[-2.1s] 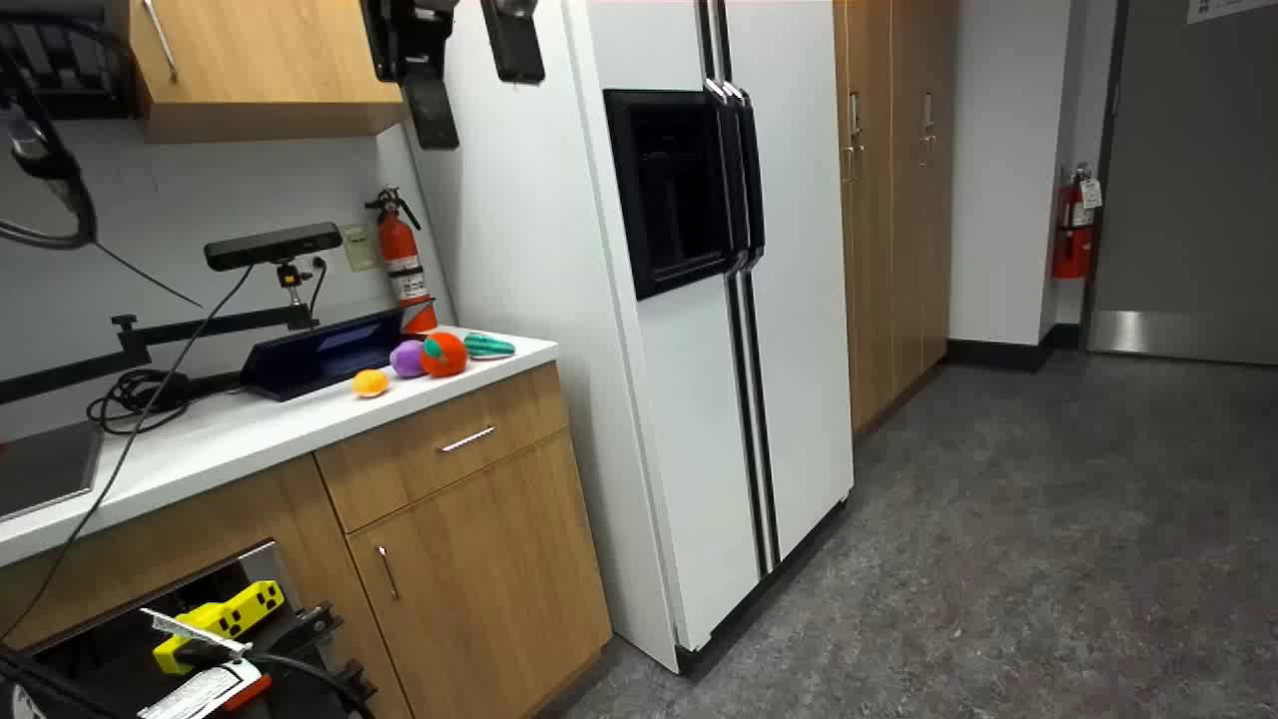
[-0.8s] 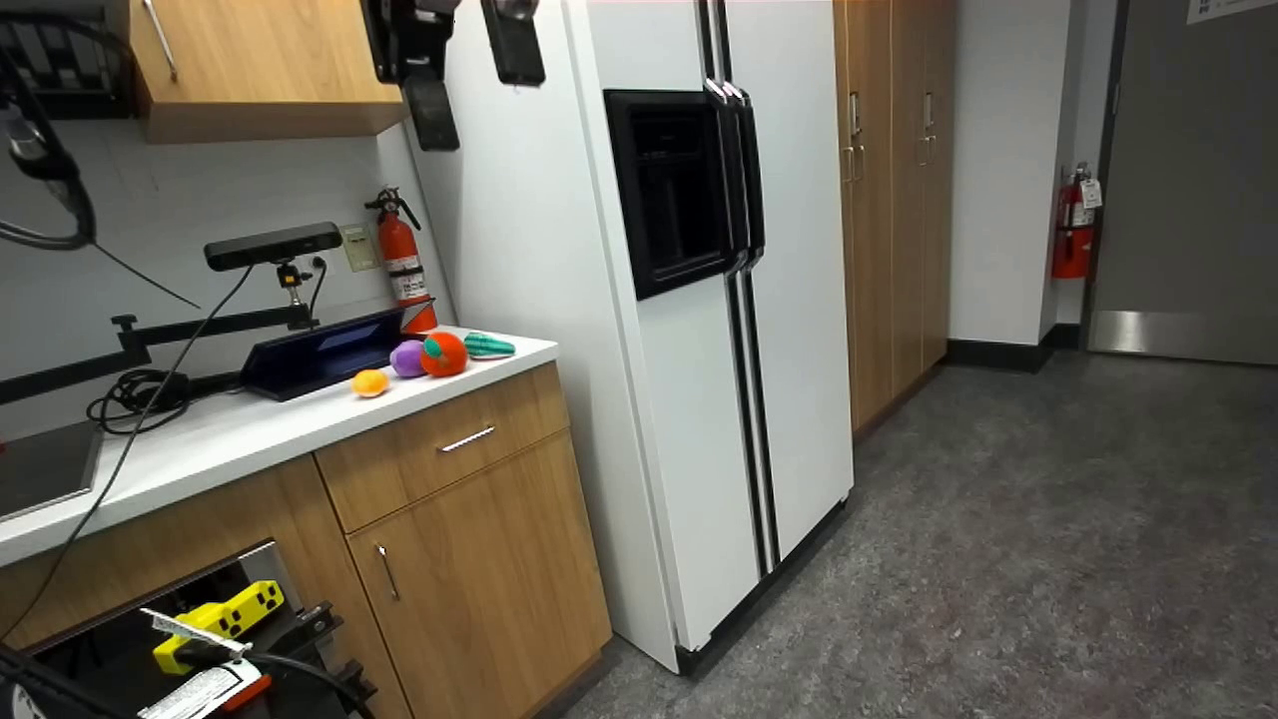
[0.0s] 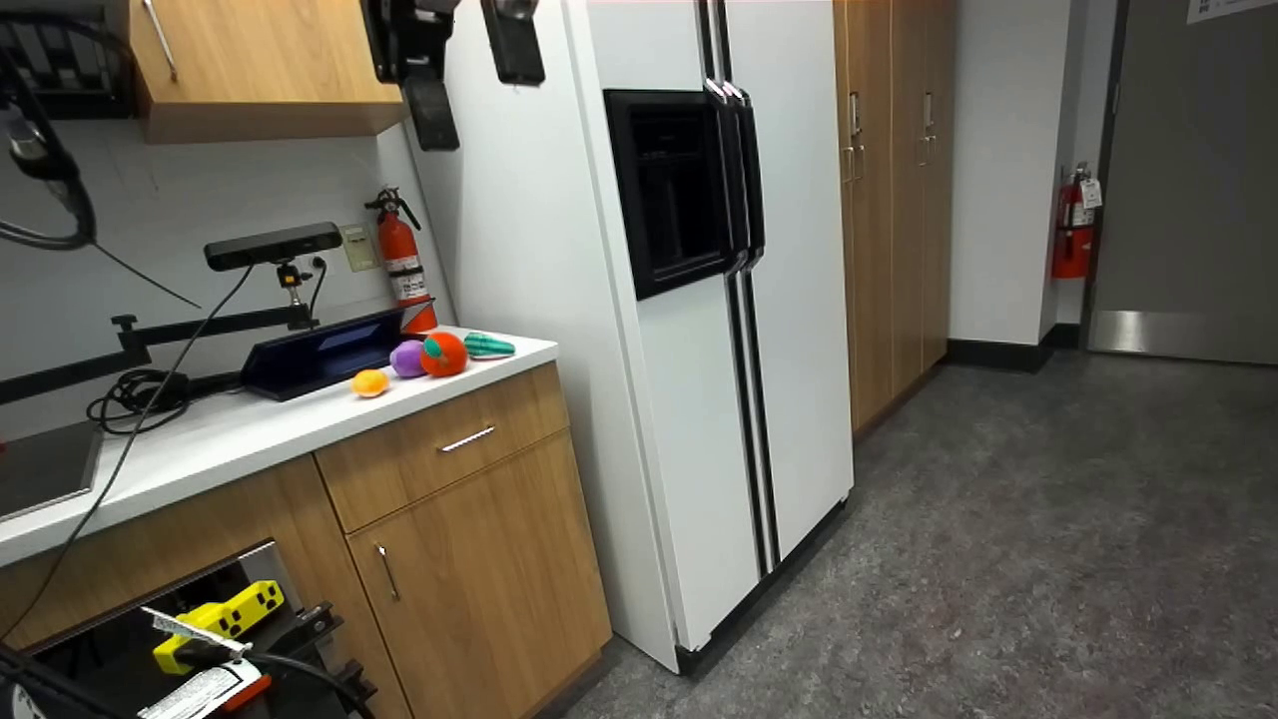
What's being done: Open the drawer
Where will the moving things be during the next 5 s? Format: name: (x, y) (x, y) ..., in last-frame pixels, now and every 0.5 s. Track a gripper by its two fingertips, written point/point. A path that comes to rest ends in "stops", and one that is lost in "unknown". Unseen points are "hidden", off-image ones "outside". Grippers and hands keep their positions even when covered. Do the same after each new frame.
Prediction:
gripper: (519, 79)/(444, 146) (517, 101)/(441, 159) (508, 201)/(436, 217) (507, 232)/(437, 240) (503, 265)/(430, 267) (500, 313)/(434, 309) (495, 330)/(435, 323) (499, 344)/(439, 337) (514, 384)/(461, 373) (509, 379)/(462, 365) (513, 391)/(467, 377)

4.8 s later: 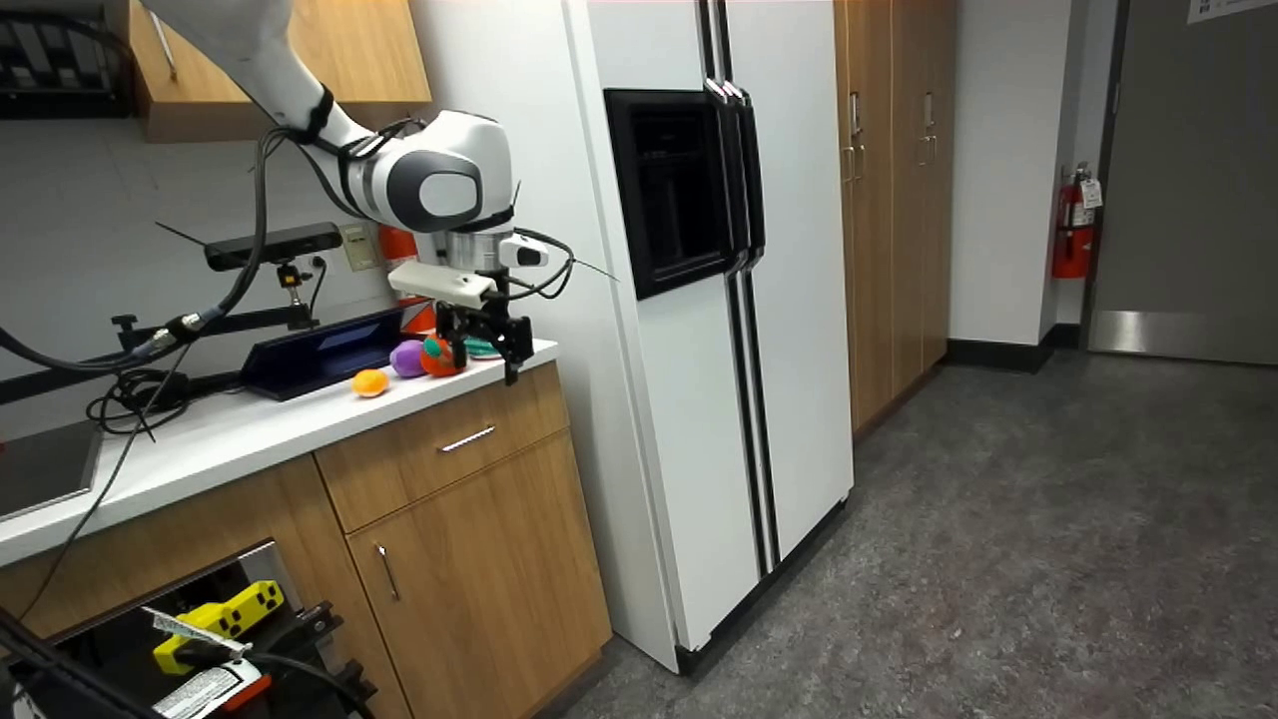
gripper: (510, 382)/(463, 368) (511, 409)/(467, 392) (507, 414)/(465, 395) (506, 442)/(465, 421) (503, 456)/(467, 429) (502, 455)/(468, 426) (499, 465)/(467, 435) (515, 469)/(480, 442) (542, 472)/(502, 450) (559, 438)/(515, 420) (556, 390)/(509, 377)

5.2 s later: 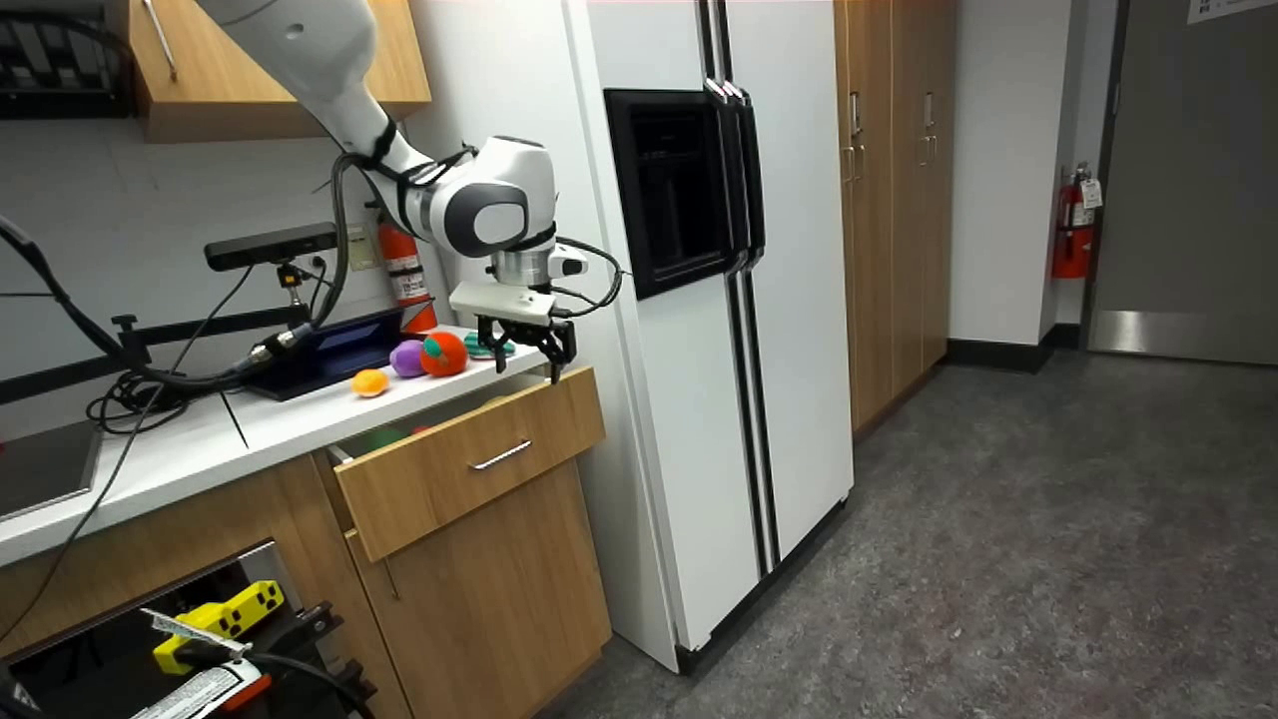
wooden drawer with metal handle: (467, 457) (467, 457) (467, 457) (467, 457) (467, 457) (467, 457) (468, 458) (472, 460) (477, 463) (494, 474) (506, 482)
gripper: (554, 381)/(505, 371) (534, 375)/(509, 373) (497, 364)/(497, 364) (488, 362)/(488, 362) (487, 367)/(486, 367) (476, 392)/(476, 392) (481, 403)/(480, 403) (486, 412)/(486, 412) (498, 420)/(497, 420) (510, 423)/(510, 424) (618, 421)/(617, 421)

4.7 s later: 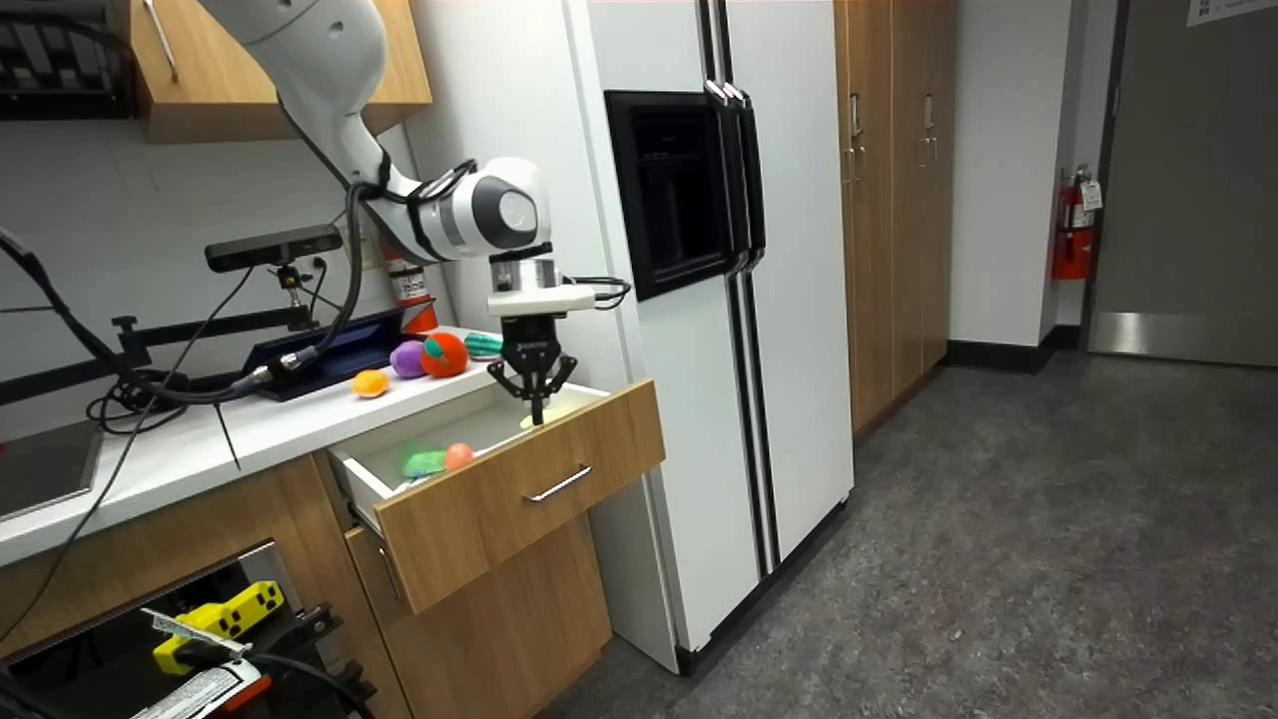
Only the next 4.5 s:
gripper: (539, 422)/(539, 422) (645, 424)/(644, 424) (666, 376)/(666, 376) (622, 302)/(621, 302) (564, 289)/(563, 289) (564, 289)/(541, 289) (580, 283)/(522, 280) stops

